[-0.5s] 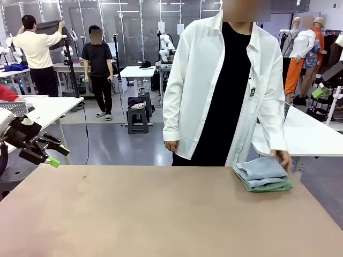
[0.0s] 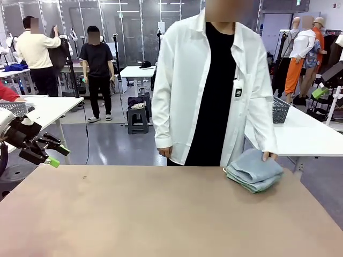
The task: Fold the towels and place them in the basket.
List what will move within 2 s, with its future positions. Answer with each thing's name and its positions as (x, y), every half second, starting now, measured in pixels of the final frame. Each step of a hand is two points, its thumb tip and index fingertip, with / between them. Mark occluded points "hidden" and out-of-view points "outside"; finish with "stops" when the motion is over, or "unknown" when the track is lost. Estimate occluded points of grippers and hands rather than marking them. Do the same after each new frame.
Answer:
stack of folded blue and green towels: (254, 171) (255, 122) (259, 118) (264, 113) (269, 109)
hand on the left: (170, 155)/(168, 157) outside outside outside (219, 148)/(214, 150)
hand on the right: (264, 161)/(271, 161) (251, 109)/(255, 107) (255, 106)/(259, 104) (258, 103)/(262, 102) (261, 100)/(265, 100)

